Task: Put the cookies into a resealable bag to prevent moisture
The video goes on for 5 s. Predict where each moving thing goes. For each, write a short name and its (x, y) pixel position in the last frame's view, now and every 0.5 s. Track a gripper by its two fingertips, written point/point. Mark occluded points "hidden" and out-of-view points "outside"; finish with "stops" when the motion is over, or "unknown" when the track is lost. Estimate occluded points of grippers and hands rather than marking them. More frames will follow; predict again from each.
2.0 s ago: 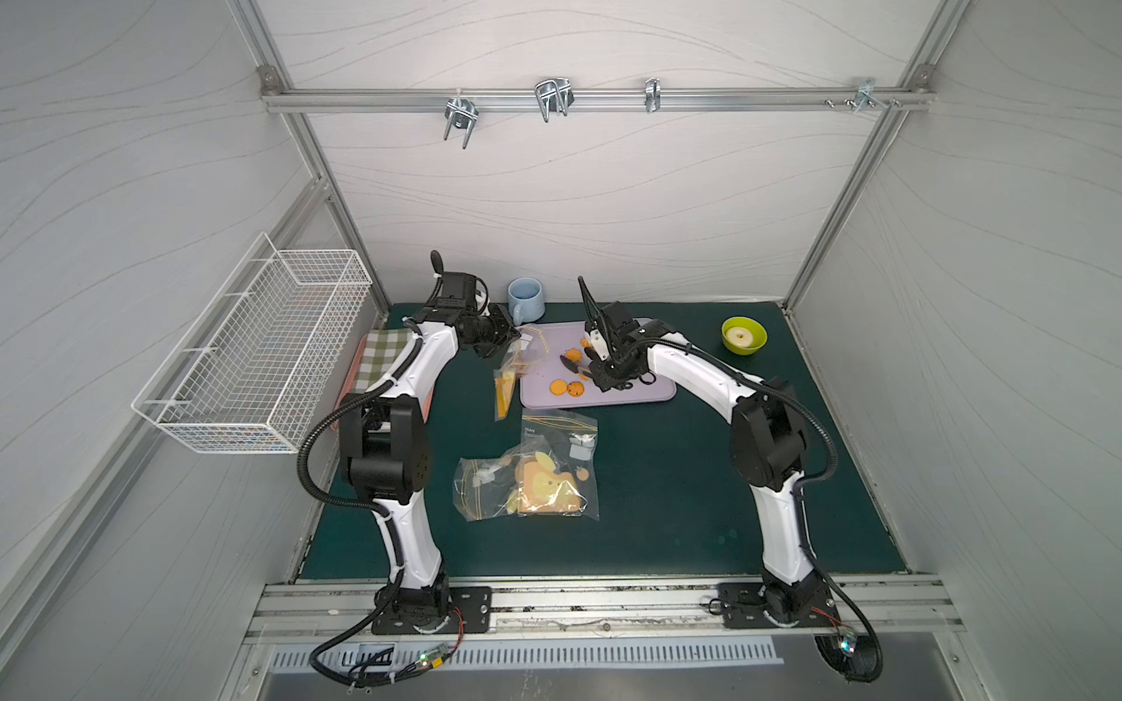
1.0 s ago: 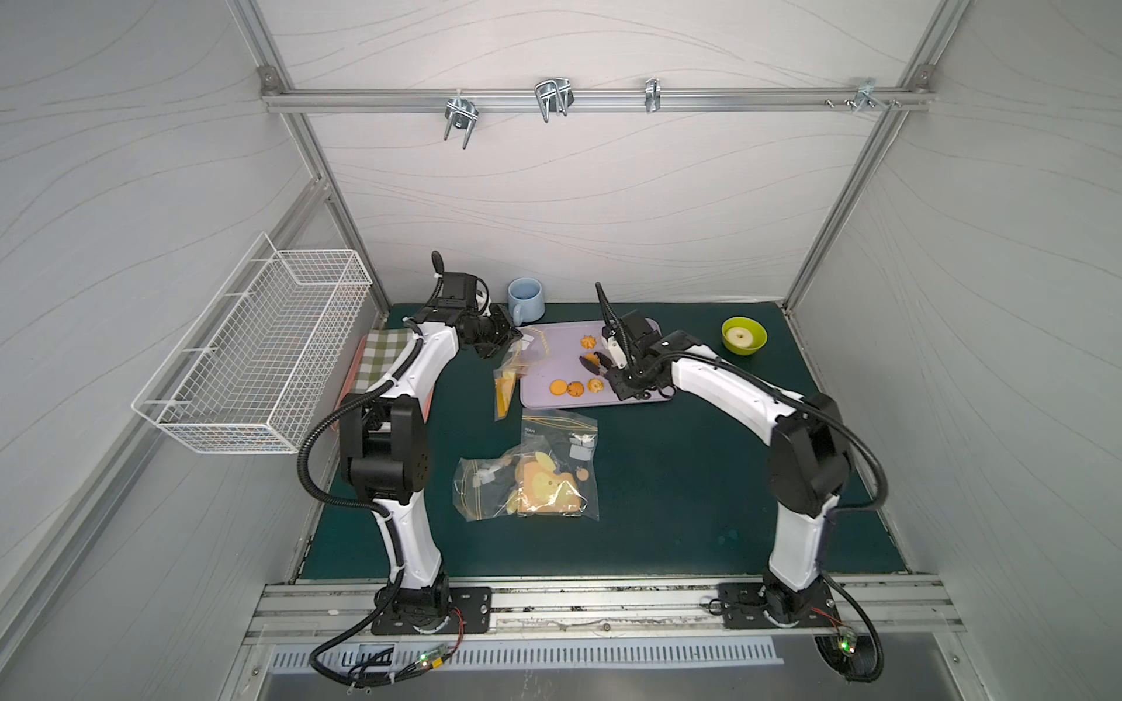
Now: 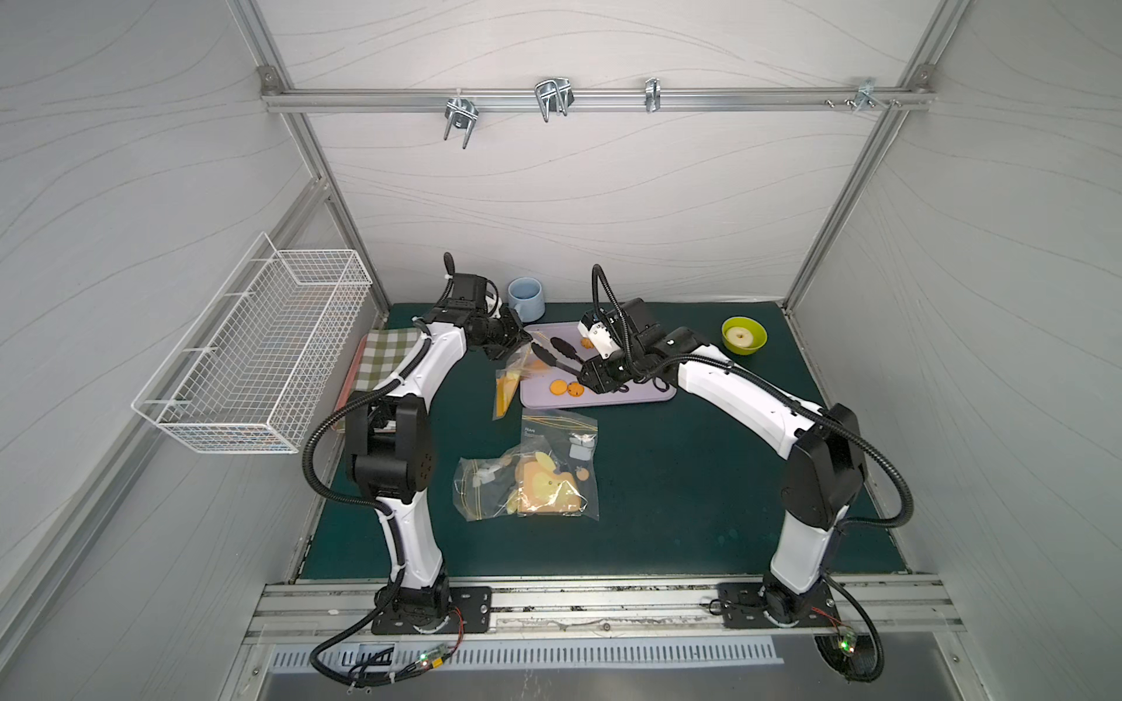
clear resealable bag with yellow zip and cookies: (514, 373) (514, 372) (514, 372) (514, 372) (521, 363) (519, 342) (558, 354) (581, 401) (594, 413) (591, 427) (591, 431)
black kitchen tongs: (582, 368) (594, 372) (677, 408) (685, 452) (680, 470) stops
small round orange cookie: (515, 370) (512, 373) (510, 373) (510, 375) (524, 366) (513, 349) (563, 373) (574, 414) (610, 421) (604, 432) (601, 448)
robot's left gripper: (532, 339)/(532, 338) (532, 338)/(532, 338) (530, 339)/(530, 338) (526, 339)/(527, 339) (516, 326)/(517, 326) (515, 294)/(515, 294) (553, 313)/(554, 313) (592, 361)/(592, 361) (599, 374)/(599, 375) stops
robot's right gripper: (580, 379)/(595, 370) (596, 381)/(611, 374) (673, 419)/(692, 415) (684, 466)/(705, 464) (675, 456)/(715, 455) (675, 396)/(715, 394) (655, 367)/(683, 343) (651, 390)/(654, 341) (652, 398)/(641, 348) (639, 403)/(627, 366) (634, 387)/(633, 383)

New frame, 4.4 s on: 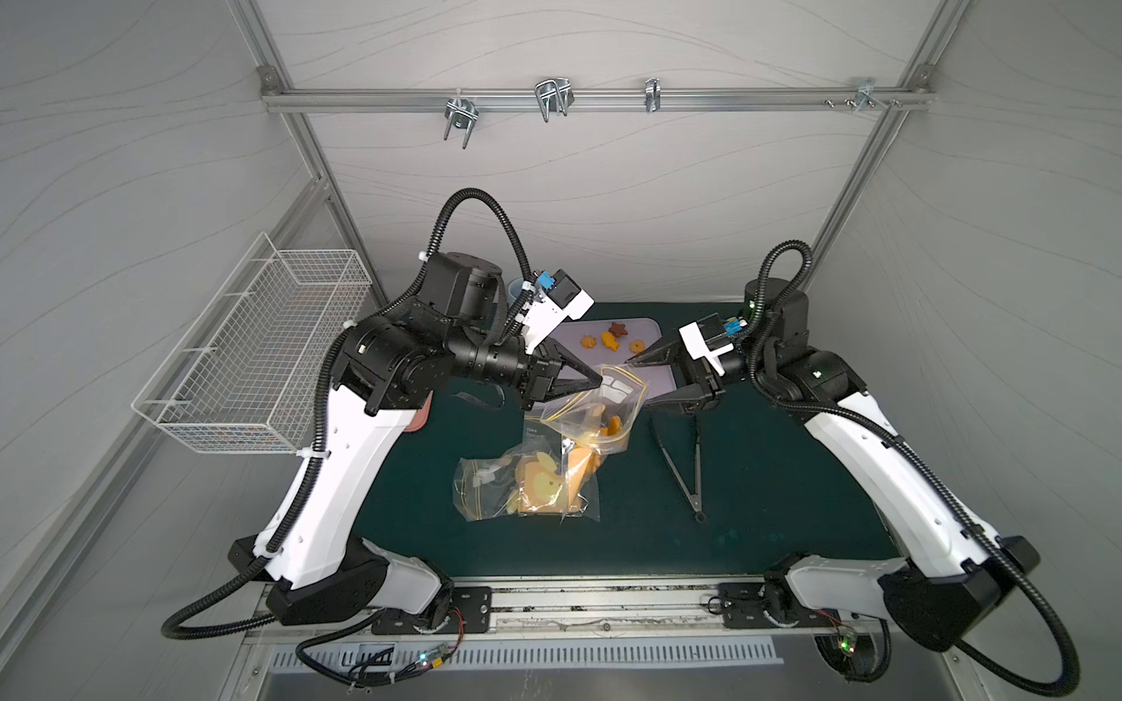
clear resealable bag with yellow zip and cookies: (591, 426) (591, 430) (584, 428) (612, 405) (642, 408) (651, 441) (648, 449) (647, 452) (652, 443) (650, 447) (614, 435)
small round orange cookie: (605, 429) (602, 445) (601, 447) (629, 422) (655, 424) (661, 460) (657, 470) (656, 473) (663, 459) (663, 463) (606, 455)
robot's left gripper: (600, 380)/(600, 380) (600, 380)/(600, 381) (595, 369)/(603, 382) (536, 343)/(574, 370) (555, 378)/(586, 404) (587, 401)/(600, 433) (599, 415)/(601, 430) (600, 421)/(601, 435) (600, 423)/(601, 435) (600, 429)/(600, 429) (593, 397)/(593, 398)
robot's right gripper: (639, 403)/(627, 365) (635, 390)/(631, 380) (636, 378)/(636, 378) (653, 367)/(654, 367) (678, 387)/(678, 387) (708, 416)/(708, 415) (697, 424)/(697, 424) (700, 421)/(700, 421) (705, 419)/(705, 419) (709, 417)/(709, 417) (699, 405)/(702, 399)

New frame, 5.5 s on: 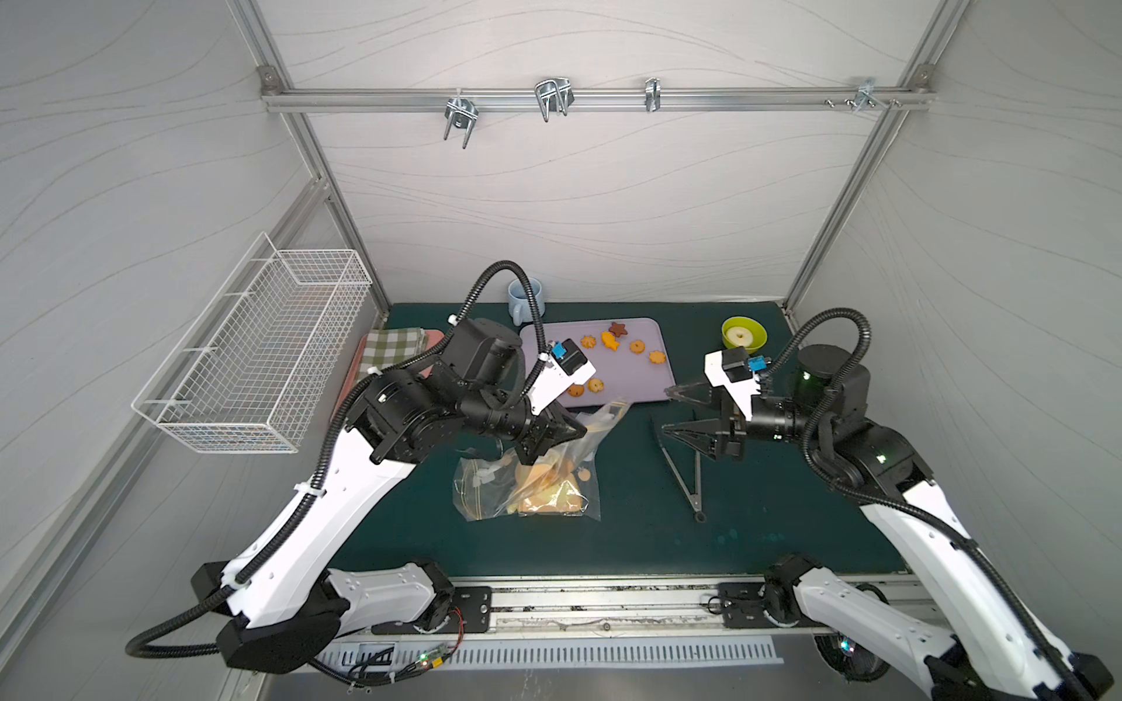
small round orange cookie: (559, 473) (563, 496) (563, 491) (563, 479) (563, 471) (563, 470) (565, 469) (570, 478) (570, 473) (573, 480) (570, 464)
robot's right gripper: (662, 426)/(666, 393) (610, 451)/(599, 415) (585, 433)/(580, 416) (582, 428)/(582, 427) (586, 436)/(583, 421) (586, 431)/(584, 423) (588, 433)/(586, 418) (587, 429)/(586, 416) (587, 429)/(587, 419) stops

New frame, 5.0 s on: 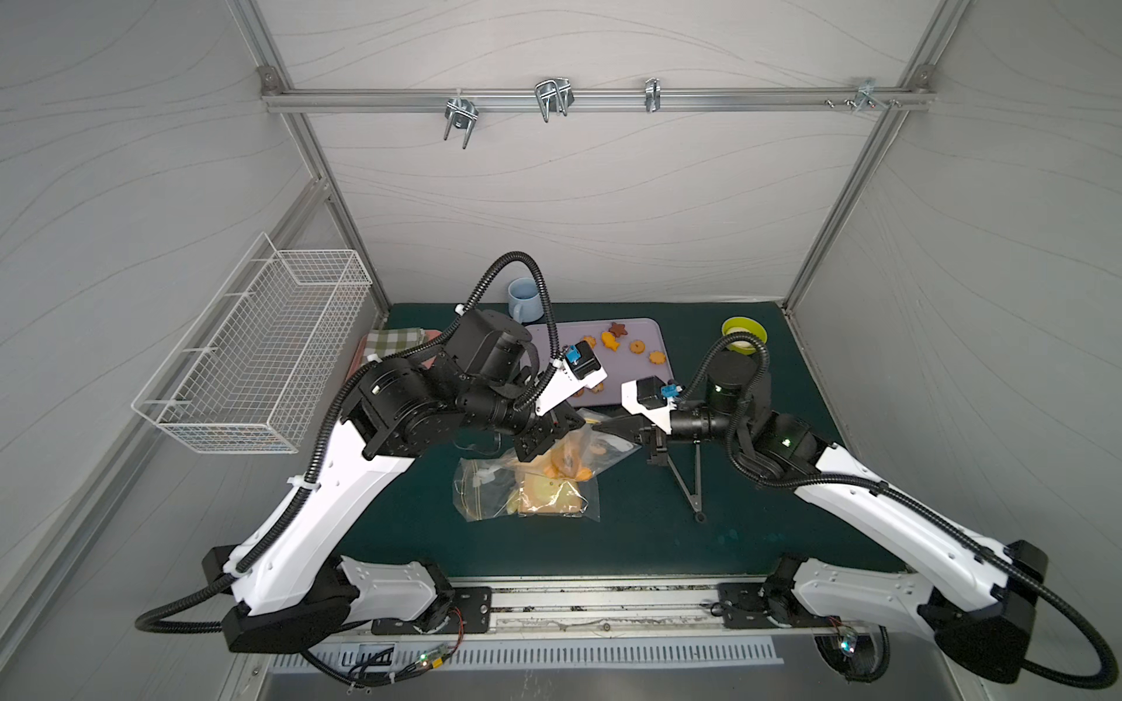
small round orange cookie: (570, 464) (571, 469) (573, 475) (578, 468) (584, 469) (578, 468) (583, 483) stops
robot's right gripper: (594, 423)/(594, 422) (601, 430)/(601, 415) (606, 434)/(607, 416) (604, 424)/(604, 423) (610, 426)/(610, 426) (609, 442)/(610, 412) (592, 435)/(590, 414) (590, 437)/(588, 416) (591, 432)/(591, 424) (597, 435)/(597, 423) (608, 443)/(610, 418)

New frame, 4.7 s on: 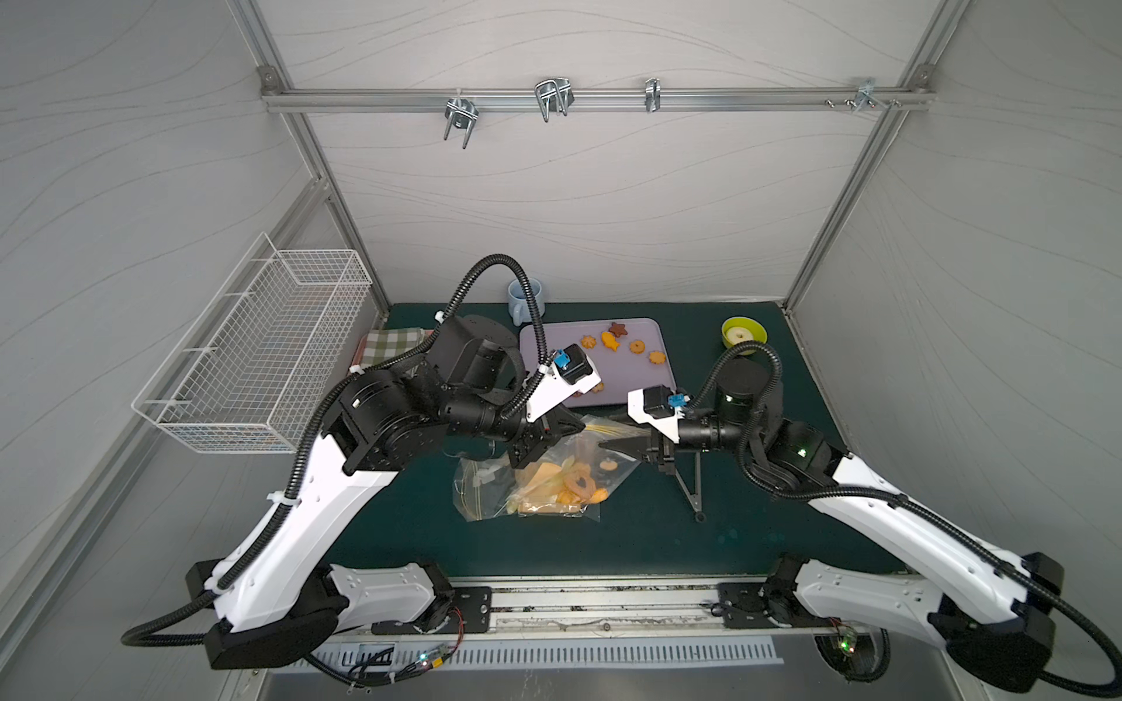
robot's right gripper: (600, 439)/(601, 420) (613, 448)/(616, 420) (639, 452)/(643, 433) (643, 445)/(643, 444) (642, 452)/(645, 436) (637, 448)/(638, 442) (632, 453)/(635, 434) (628, 443)/(629, 442) (625, 442)/(625, 441) (619, 450)/(620, 431) (615, 449)/(616, 431)

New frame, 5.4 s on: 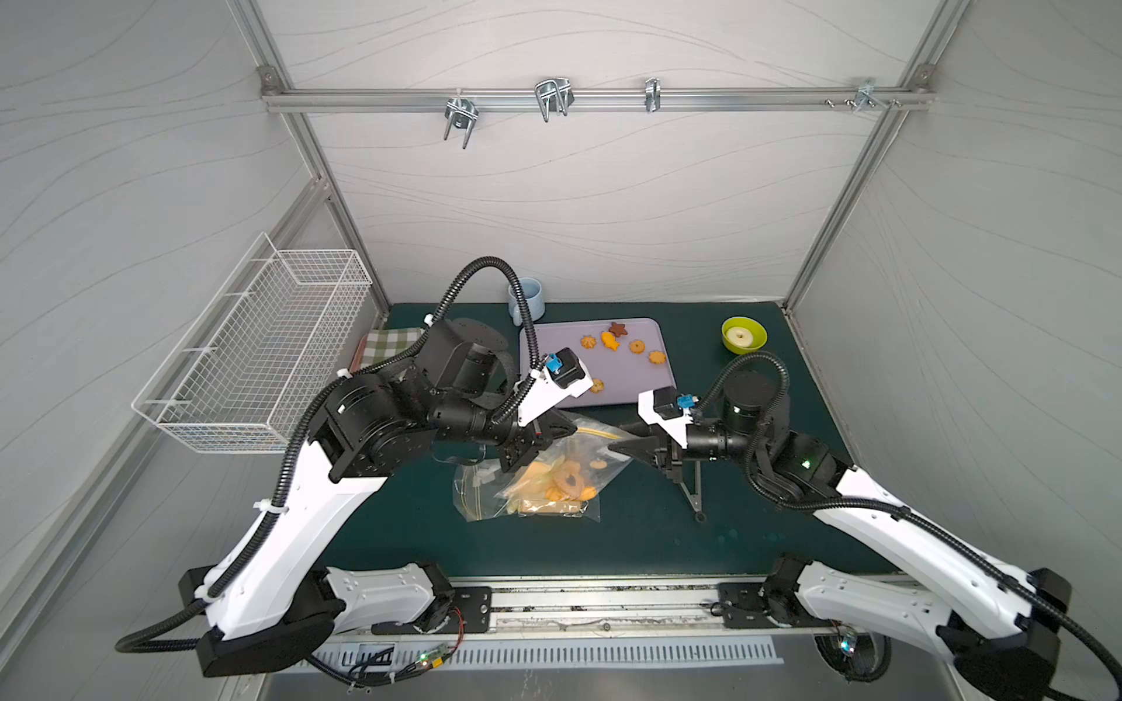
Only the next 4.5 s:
clear resealable bag with yellow zip and cookies: (572, 463) (569, 463) (569, 461) (569, 462) (566, 464) (566, 465) (566, 466) (571, 465) (597, 453) (642, 403)
small round orange cookie: (572, 480) (572, 480) (572, 479) (571, 479) (568, 480) (569, 479) (567, 480) (571, 480) (593, 472) (642, 428)
robot's left gripper: (575, 427)/(575, 428) (576, 427)/(576, 428) (576, 427)/(576, 428) (576, 427)/(576, 428) (577, 427)/(577, 428) (578, 426)/(579, 427) (579, 427)/(579, 427) (577, 428)/(577, 428) (568, 394)/(589, 436) (521, 361)/(566, 384)
robot's right gripper: (609, 444)/(610, 431) (603, 437)/(604, 432) (601, 442)/(602, 425) (594, 437)/(594, 429) (586, 435)/(586, 432) (582, 433)/(582, 430) (579, 433)/(579, 430) (599, 456)/(601, 424) (624, 433)/(624, 432) (718, 341)/(718, 341)

